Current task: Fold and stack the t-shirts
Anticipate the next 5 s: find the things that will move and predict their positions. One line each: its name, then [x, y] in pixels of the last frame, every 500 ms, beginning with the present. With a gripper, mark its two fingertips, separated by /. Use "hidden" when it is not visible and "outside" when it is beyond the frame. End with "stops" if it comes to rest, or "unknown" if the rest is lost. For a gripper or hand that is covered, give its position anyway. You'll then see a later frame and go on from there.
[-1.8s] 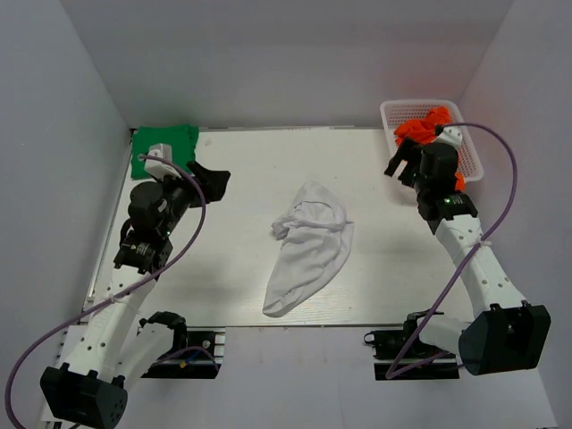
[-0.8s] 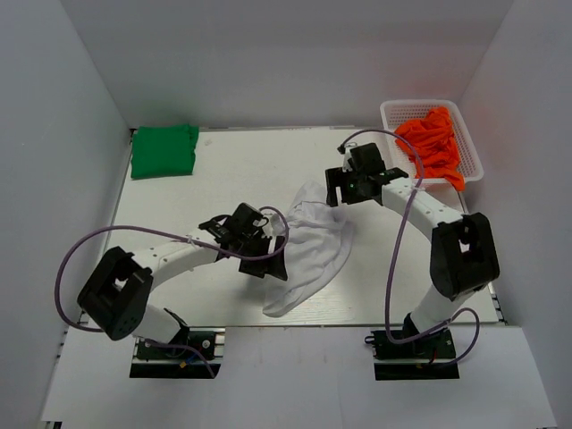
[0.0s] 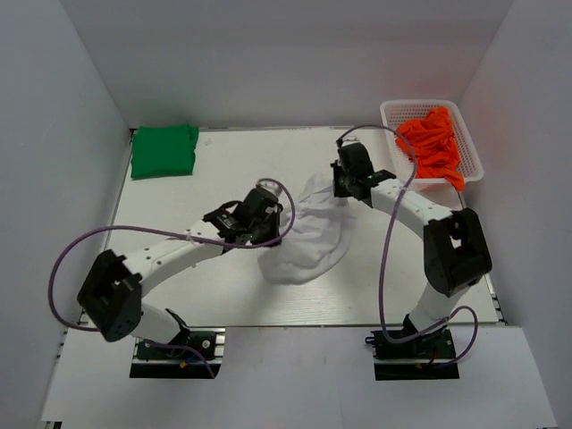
white t-shirt: [307, 232] [315, 188] [314, 181] [309, 205] [302, 221] [298, 222] [297, 222] [297, 221] [298, 220] [304, 214] [327, 187]
robot's left gripper: [279, 240]/[279, 240] [236, 165]/[236, 165] [183, 173]/[183, 173] [223, 195]/[223, 195] [228, 214]/[233, 212] [238, 202]/[267, 197] [308, 242]/[333, 255] [307, 242]/[317, 247] [310, 233]/[310, 233] [308, 211]/[308, 211] [256, 152]/[256, 152]
robot's right gripper: [338, 187]/[338, 187] [393, 128]/[393, 128] [429, 142]/[429, 142] [376, 169]/[376, 169] [349, 176]/[349, 176] [342, 174]/[371, 175] [368, 213]/[396, 221] [364, 211]/[388, 219] [360, 218]/[380, 225] [371, 215]/[371, 215] [436, 138]/[436, 138]

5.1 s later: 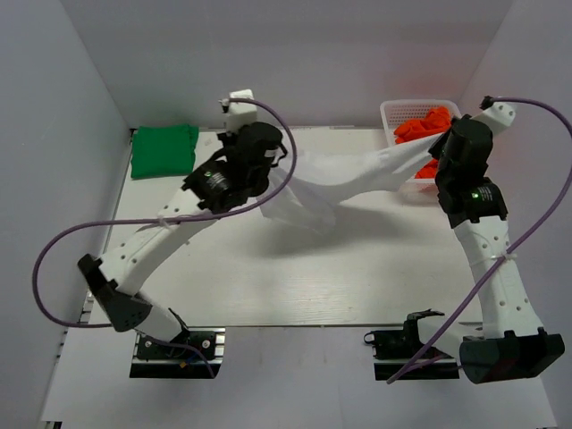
white t-shirt: [333, 181] [300, 173] [307, 200] [291, 214] [277, 210] [272, 207] [272, 207] [272, 207] [272, 207] [268, 207] [265, 217]
robot's left gripper: [238, 142]/[238, 142] [164, 146]/[164, 146] [180, 149]/[180, 149] [202, 177]/[202, 177] [206, 156]/[206, 156] [205, 154]/[232, 149] [243, 179]/[271, 177] [254, 252]/[280, 255] [255, 258]/[273, 262] [242, 262]/[242, 262] [218, 256]/[218, 256]
robot's right gripper: [450, 134]/[450, 134] [491, 132]/[491, 132] [478, 137]/[478, 137] [404, 175]/[404, 175] [376, 163]/[376, 163] [359, 169]/[372, 171] [353, 157]/[379, 161] [354, 166]/[380, 171] [357, 174]/[383, 180] [362, 177]/[389, 183] [352, 191]/[376, 198]

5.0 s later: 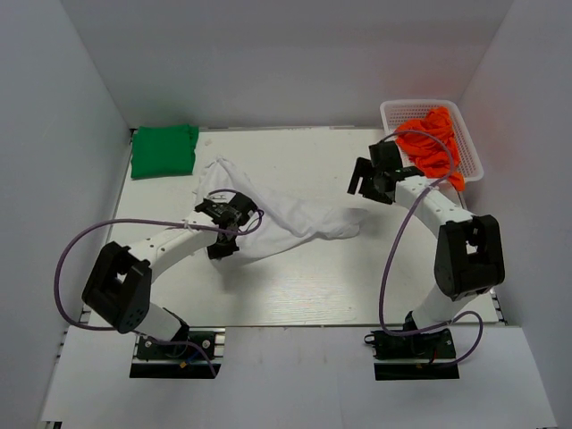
white t-shirt: [265, 217] [265, 219] [265, 219] [272, 214] [278, 210] [297, 187] [301, 176] [324, 212] [320, 250] [309, 263] [303, 246]
robot's left gripper: [218, 256]/[218, 256] [222, 257]/[222, 257] [225, 257]/[225, 257] [224, 257]/[224, 257] [225, 230]/[225, 230] [199, 154]/[199, 154] [156, 134]/[156, 134] [107, 181]/[107, 181] [178, 168]/[178, 168] [215, 197]/[215, 197] [212, 177]/[212, 177]
robot's right gripper: [352, 191]/[376, 198] [360, 220]/[380, 232] [358, 212]/[372, 223] [366, 216]/[366, 216] [374, 191]/[374, 191] [414, 108]/[414, 108] [495, 62]/[495, 62] outside [469, 97]/[469, 97] [388, 153]/[388, 153] [375, 138]/[375, 138]

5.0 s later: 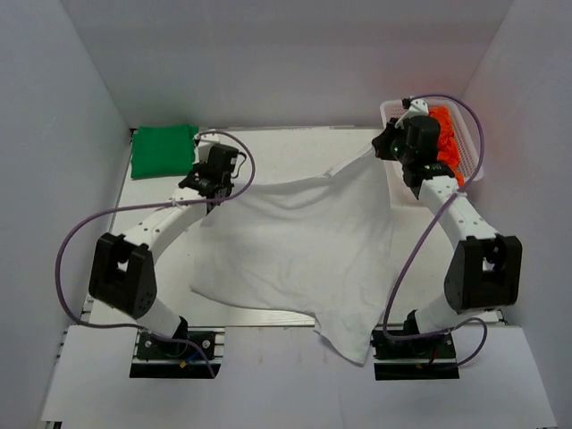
white t-shirt: [303, 247] [302, 225] [301, 215] [301, 215] [301, 215] [302, 215] stops
robot's left gripper: [213, 180]/[213, 180] [203, 155]/[220, 150] [203, 138]/[229, 131] [186, 213]/[212, 197] [195, 252]/[216, 237] [207, 248]/[210, 246] [227, 206]/[227, 206] [241, 200]/[268, 195] [223, 209]/[244, 207] [238, 210]/[250, 209] [246, 214]/[254, 214]
robot's right gripper: [375, 139]/[375, 139] [365, 115]/[365, 115] [344, 114]/[369, 112] [336, 180]/[361, 178] [337, 241]/[362, 244] [338, 248]/[363, 253] [339, 245]/[364, 251] [338, 240]/[363, 245] stops

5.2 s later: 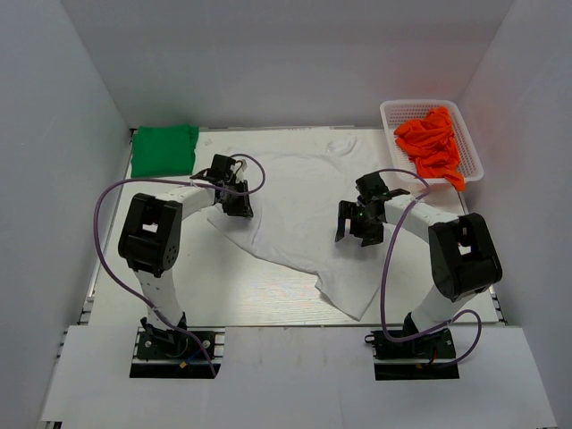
white t-shirt: [306, 214] [306, 214] [304, 214] [294, 222] [290, 226] [291, 225] [293, 222] [289, 208] stops
robot's left gripper: [248, 215]/[253, 214] [247, 215]/[247, 215] [221, 231]/[221, 231] [196, 279]/[196, 279] [183, 303]/[212, 287] [204, 227]/[231, 215] [213, 197]/[237, 187] [213, 183]/[238, 175] [175, 249]/[199, 230] [183, 267]/[199, 250] [196, 254]/[196, 254]
robot's right gripper: [337, 239]/[362, 244] [337, 240]/[363, 244] [338, 240]/[363, 245] [338, 240]/[363, 245] [338, 239]/[363, 244] [346, 227]/[372, 231] [342, 206]/[367, 210] [338, 192]/[363, 193] [338, 248]/[365, 250] [334, 283]/[361, 291] [334, 292]/[359, 301]

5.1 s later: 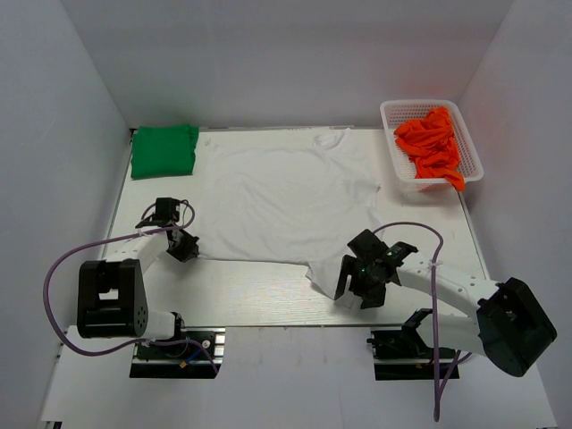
white t-shirt: [289, 208] [289, 211] [290, 214] [289, 207] [288, 196] [288, 190] stops
robot's left gripper: [196, 254]/[196, 254] [195, 259]/[195, 259] [195, 264]/[195, 264] [199, 226]/[199, 226] [200, 207]/[200, 207] [200, 198]/[202, 196] [190, 192]/[208, 171] [210, 191]/[230, 173] [206, 205]/[226, 187] [202, 206]/[223, 189] [200, 222]/[221, 205]
robot's right gripper: [335, 297]/[361, 305] [345, 297]/[345, 297] [345, 301]/[345, 301] [339, 240]/[339, 240] [351, 193]/[351, 193] [352, 187]/[352, 187] [342, 177]/[364, 184] [319, 194]/[339, 199] [295, 182]/[312, 189] [309, 175]/[328, 182] [334, 217]/[354, 227]

